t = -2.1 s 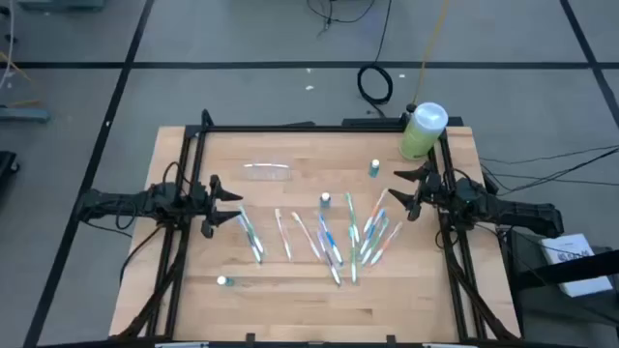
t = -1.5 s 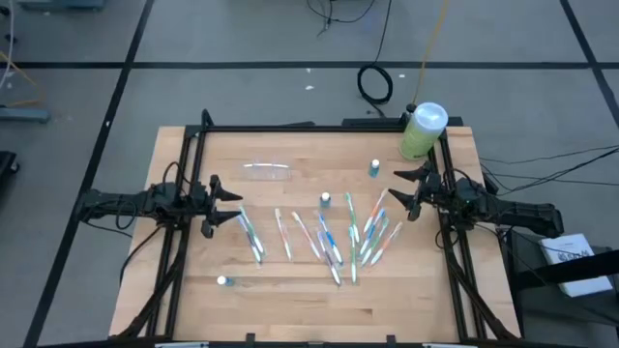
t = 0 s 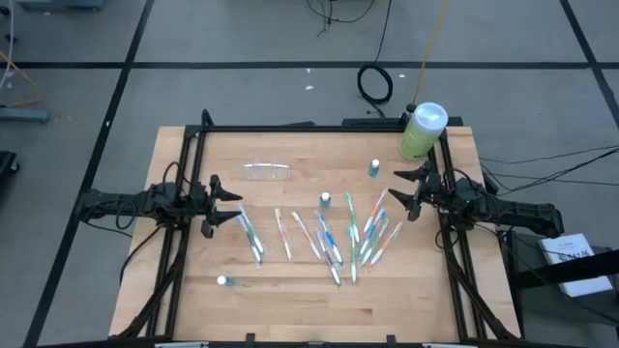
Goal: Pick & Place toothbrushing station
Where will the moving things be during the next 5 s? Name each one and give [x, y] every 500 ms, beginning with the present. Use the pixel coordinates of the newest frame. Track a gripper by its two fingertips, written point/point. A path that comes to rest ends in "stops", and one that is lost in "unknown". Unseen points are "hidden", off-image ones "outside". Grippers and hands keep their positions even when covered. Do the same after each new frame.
orange and white toothbrush: [386, 244] [386, 244] [386, 244] [386, 244] [386, 244] [386, 244] [386, 244] [387, 243] [388, 243] [390, 243] [398, 245]
robot's right gripper: [389, 189]/[394, 173] [389, 189]/[394, 173] [395, 182]/[397, 169] [395, 171]/[403, 161] [394, 190]/[393, 176] [382, 222]/[383, 206] [397, 234]/[406, 226] [396, 228]/[409, 225] [398, 228]/[411, 226] [402, 227]/[410, 226] [403, 225]/[408, 224]

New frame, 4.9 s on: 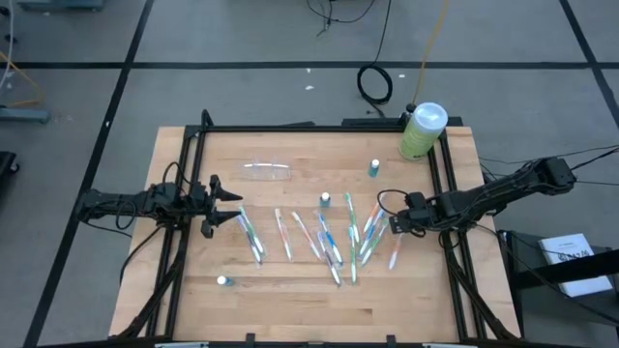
orange and white toothbrush: [398, 246] [402, 242] [376, 236] [357, 221] [332, 189] [301, 158] [281, 144] [282, 144] [285, 147] [288, 150] [286, 153]
robot's right gripper: [403, 226]/[409, 225] [395, 218]/[396, 218] [370, 212]/[370, 212] [355, 204]/[355, 204] [335, 179]/[335, 179] [301, 143]/[301, 143] [284, 124]/[284, 124] [283, 131]/[283, 131] [286, 131]/[286, 131] [290, 134]/[290, 134] [291, 137]/[291, 137]

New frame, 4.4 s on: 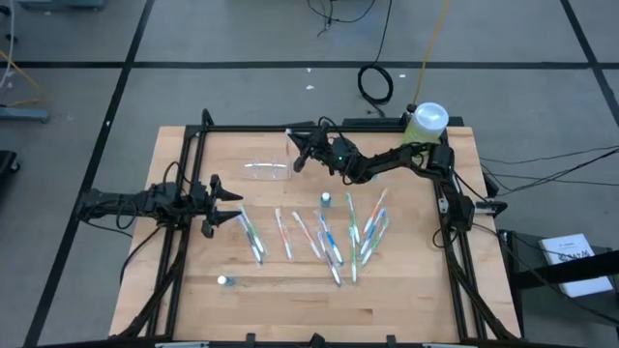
robot's right gripper: [290, 133]/[290, 133] [292, 137]/[292, 137] [289, 141]/[289, 141] [287, 142]/[287, 142] [290, 141]/[290, 141] [293, 140]/[294, 139] [293, 138]/[297, 135] [290, 138]/[297, 131] [314, 157]/[319, 147] [343, 194]/[348, 185] [345, 204]/[350, 197]

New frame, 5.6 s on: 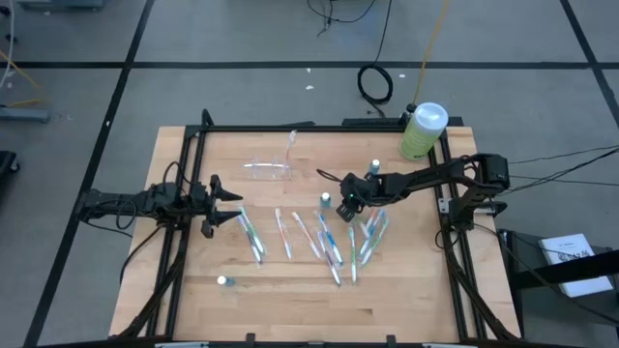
green and white toothbrush: [358, 216] [360, 215] [366, 202] [356, 189] [327, 159] [300, 156] [291, 154] [282, 153] [273, 152] [275, 153] [277, 157]
robot's right gripper: [343, 202]/[348, 196] [347, 201]/[350, 197] [344, 195]/[344, 195] [333, 178]/[333, 177] [320, 149]/[320, 149] [299, 143]/[299, 143] [278, 138]/[278, 138] [268, 136]/[269, 135] [269, 138]/[270, 137] [274, 137]/[274, 137] [277, 145]/[277, 145]

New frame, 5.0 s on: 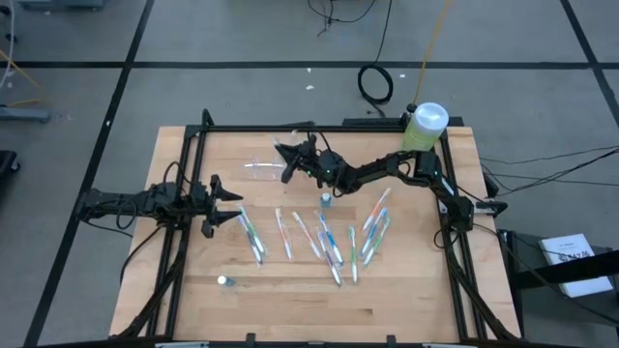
robot's right gripper: [277, 145]/[277, 145] [282, 150]/[283, 148] [286, 148]/[290, 145] [281, 152]/[285, 147] [268, 154]/[271, 147] [279, 142]/[283, 137] [279, 162]/[282, 155] [336, 210]/[338, 203] [371, 249]/[373, 243] [368, 246]/[371, 241] [389, 250]/[392, 246]

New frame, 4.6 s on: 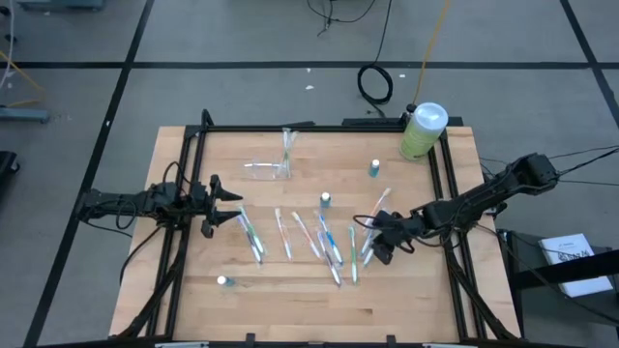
green and white toothbrush: [377, 242] [386, 232] [396, 222] [389, 219] [396, 219] [393, 215] [389, 208] [388, 207] [387, 205] stops
robot's right gripper: [371, 248]/[373, 244] [392, 249]/[396, 245] [393, 224]/[396, 221] [380, 217]/[383, 212] [403, 221]/[411, 216] [403, 216]/[411, 212] [383, 199]/[389, 194] [383, 198]/[389, 192] [385, 212]/[393, 207] [387, 217]/[395, 211] [390, 217]/[396, 214]

